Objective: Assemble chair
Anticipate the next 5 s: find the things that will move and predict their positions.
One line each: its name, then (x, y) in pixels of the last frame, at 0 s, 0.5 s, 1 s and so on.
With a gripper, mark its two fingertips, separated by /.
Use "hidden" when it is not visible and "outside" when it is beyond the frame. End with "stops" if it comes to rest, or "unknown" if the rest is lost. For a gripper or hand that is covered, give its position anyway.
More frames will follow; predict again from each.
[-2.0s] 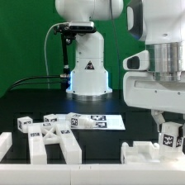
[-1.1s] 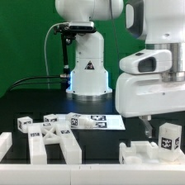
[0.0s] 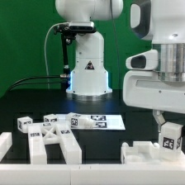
gripper: (168, 132)/(183, 135) (168, 133)/outside (153, 134)/outside (159, 136)/outside (165, 135)/(182, 135) (165, 132)/(176, 136) (157, 132)/(183, 139) (152, 136)/outside (156, 139)/outside (163, 138)/(179, 139) (166, 135)/(175, 139)

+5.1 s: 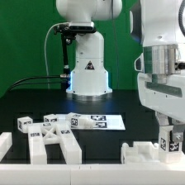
white chair leg: (170, 146) (166, 146) (164, 147) stops
white chair seat: (153, 156) (148, 156) (145, 156) stops
gripper: (167, 135)/(175, 139) (169, 136)/(170, 140) (170, 133)/(171, 141) (168, 116)/(173, 124) (162, 116)/(170, 124) (147, 102)/(162, 105) (124, 105)/(136, 109) (114, 105)/(124, 110) (86, 112)/(90, 119) (85, 112)/(89, 120) (80, 115)/(81, 123)

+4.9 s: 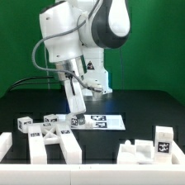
white chair leg: (79, 121) (79, 121) (80, 121) (80, 121) (82, 121) (90, 120) (104, 120) (121, 121) (118, 122) (119, 125) (119, 125)
gripper: (80, 114)/(82, 123) (81, 115)/(82, 123) (84, 109)/(81, 118) (87, 112)/(83, 121) (86, 118)/(83, 128) (102, 122)/(104, 126) (108, 120)/(114, 124) (121, 121)/(130, 122) (116, 122)/(125, 123) (110, 120)/(131, 122) (105, 118)/(127, 120)

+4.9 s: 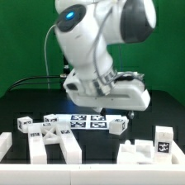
white chair leg: (119, 125) (119, 125) (119, 125) (118, 125) (118, 117) (119, 109) (121, 105) (126, 102) (134, 104) (120, 113) (124, 123)
gripper: (106, 115)/(128, 117) (103, 120)/(124, 123) (103, 121)/(123, 125) (110, 124)/(126, 129) (114, 120)/(123, 123) (114, 100)/(124, 100) (114, 100)/(126, 99) (117, 102)/(129, 101) (127, 97)/(141, 96) (114, 107)/(129, 107) (119, 117)/(135, 117)

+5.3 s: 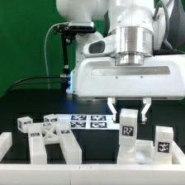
white chair leg: (164, 147) (164, 147) (165, 144) (165, 143) (165, 143) (165, 143) (166, 143) (168, 144) (170, 145) stops
white chair seat: (145, 156) (145, 156) (146, 154) (146, 153) (146, 153) (146, 153) (147, 153) (149, 154) (151, 155) stops
white chair leg: (128, 131) (128, 134) (129, 140) (127, 140) (127, 140) (127, 140) (127, 140) (130, 140) (133, 141) stops
gripper: (121, 122)/(137, 123) (121, 125)/(137, 125) (123, 131)/(139, 132) (123, 131)/(140, 131) (109, 131)/(144, 133) (108, 128)/(143, 131) (118, 130)/(137, 132) (126, 128)/(136, 133) (136, 130)/(138, 135) (128, 127)/(150, 135) (119, 129)/(152, 134)

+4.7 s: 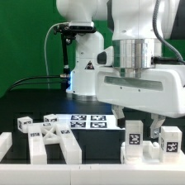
white chair leg: (134, 141) (133, 141) (133, 142) (136, 143) (134, 143) (134, 143) (135, 144) (137, 144) (138, 145) (136, 144) (135, 144)
gripper: (124, 127)/(150, 135) (120, 130)/(152, 135) (130, 131)/(142, 134) (143, 135)/(144, 140) (134, 133)/(147, 139) (122, 133)/(154, 138) (126, 134)/(148, 137) (132, 134)/(138, 139) (135, 134)/(137, 139) (123, 132)/(149, 139) (118, 134)/(151, 139)

